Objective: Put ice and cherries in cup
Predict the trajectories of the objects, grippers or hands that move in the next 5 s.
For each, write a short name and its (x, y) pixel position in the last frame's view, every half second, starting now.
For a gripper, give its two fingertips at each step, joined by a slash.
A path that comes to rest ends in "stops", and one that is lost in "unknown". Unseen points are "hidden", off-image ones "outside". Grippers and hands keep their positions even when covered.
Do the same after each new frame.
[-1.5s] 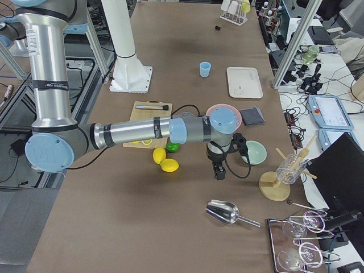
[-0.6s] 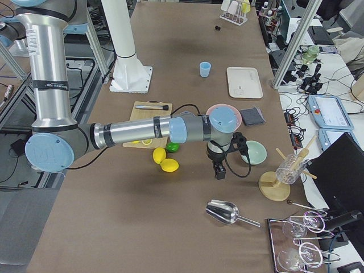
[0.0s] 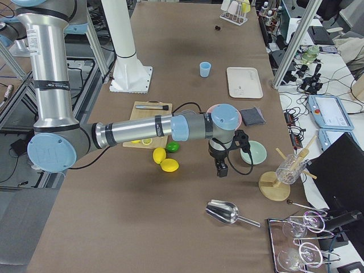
clear ice cube: hidden hidden (221, 123) (221, 123) (221, 123) (221, 123) (221, 123) (221, 123) (221, 123) (222, 118) (223, 111)
robot's right gripper: (213, 157)/(219, 175) (221, 142)/(228, 160) (229, 101)/(236, 115) (226, 104)/(233, 117) (222, 111)/(227, 123) (216, 115)/(221, 127) (216, 115)/(221, 126) (217, 118)/(220, 125) (218, 119)/(220, 124) (219, 118)/(221, 121) (221, 108)/(222, 111)

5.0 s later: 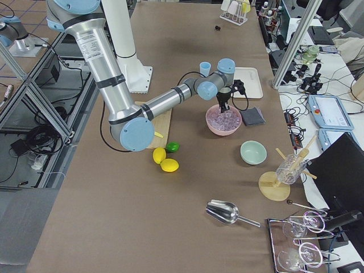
clear ice cube: (223, 112) (219, 95) (215, 78) (211, 61) (209, 63) (208, 64) hidden hidden hidden hidden hidden
robot's right gripper: (221, 109)/(222, 112) (223, 79)/(224, 82) (217, 61)/(217, 63) (210, 58)/(211, 61) (208, 61)/(208, 63) (207, 62)/(208, 64) (210, 54)/(213, 63) (227, 60)/(230, 69) (234, 93)/(241, 103) (225, 106)/(232, 115) (221, 115)/(228, 123)

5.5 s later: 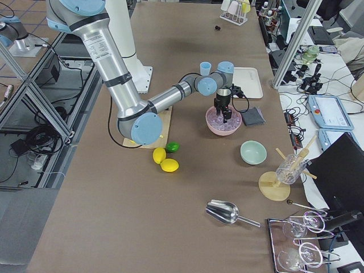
clear ice cube: (220, 121) (220, 121) (220, 121) (220, 121) (222, 105) (222, 81) (217, 75) (211, 69) (205, 64) hidden hidden
robot's right gripper: (218, 116)/(225, 123) (216, 117)/(223, 124) (217, 119)/(222, 124) (218, 119)/(220, 122) (221, 109)/(223, 111) (221, 76)/(222, 78) (211, 56)/(211, 59) (208, 60)/(208, 63) (204, 62)/(205, 64) (206, 58)/(208, 63) (224, 58)/(228, 67)

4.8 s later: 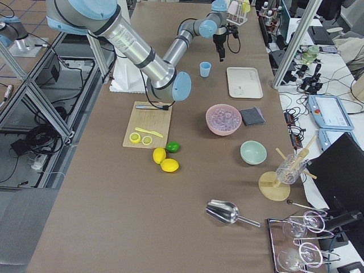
clear ice cube: (225, 122) (225, 122) (225, 122) (225, 122) (225, 122) (225, 122) (225, 122) (225, 121) (225, 120) (225, 114) (221, 98)
robot's right gripper: (218, 53)/(221, 62) (228, 80)/(235, 90) (225, 98)/(233, 108) (223, 105)/(232, 114) (224, 109)/(232, 119) (223, 114)/(231, 124) (221, 117)/(229, 126) (222, 119)/(227, 125) (223, 119)/(227, 123) (224, 114)/(227, 118) (224, 95)/(227, 99)

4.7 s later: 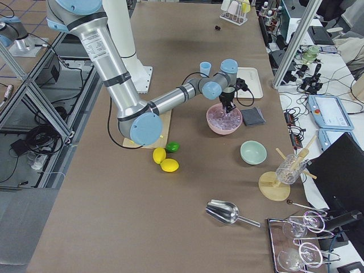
clear ice cube: (225, 111) (219, 90) (213, 69) (210, 64) (207, 64) hidden hidden hidden hidden hidden hidden
robot's left gripper: outside outside/(214, 0) (218, 2)/(214, 7) (219, 4)/(215, 9) (219, 4)/(215, 9) (219, 6)/(215, 10) (220, 15)/(216, 20) (221, 20)/(217, 25) (220, 22)/(216, 27) (219, 24)/(215, 30) (218, 27)/(216, 29)
robot's right gripper: (225, 109)/(227, 112) (221, 86)/(224, 89) (212, 64)/(214, 67) (208, 59)/(209, 61) (206, 61)/(208, 64) (205, 58)/(208, 65) (211, 55)/(215, 64) (215, 78)/(222, 89) (213, 101)/(222, 114) (211, 113)/(221, 126) (212, 113)/(223, 126)

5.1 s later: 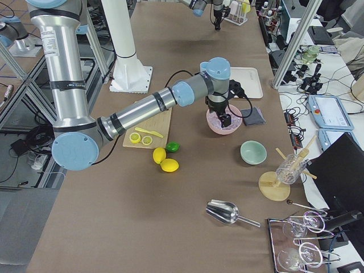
dark cherries: (218, 28) (221, 29) (220, 35) (213, 50) (207, 64) (207, 63) (207, 63) (208, 63) hidden hidden hidden
robot's left gripper: (218, 27)/(216, 29) (221, 25)/(220, 27) (224, 25)/(224, 26) (217, 48)/(216, 49) (206, 60)/(206, 61) (207, 60)/(207, 61) (207, 58)/(207, 59) (206, 59)/(206, 60) (205, 57)/(204, 62) (213, 42)/(212, 47) (220, 18)/(217, 23)
robot's right gripper: (212, 113)/(223, 127) (212, 112)/(223, 125) (212, 114)/(223, 127) (210, 118)/(220, 132) (209, 121)/(219, 135) (211, 121)/(221, 135) (213, 121)/(223, 135) (213, 120)/(223, 135) (213, 121)/(223, 136) (213, 124)/(223, 138) (212, 135)/(223, 151)

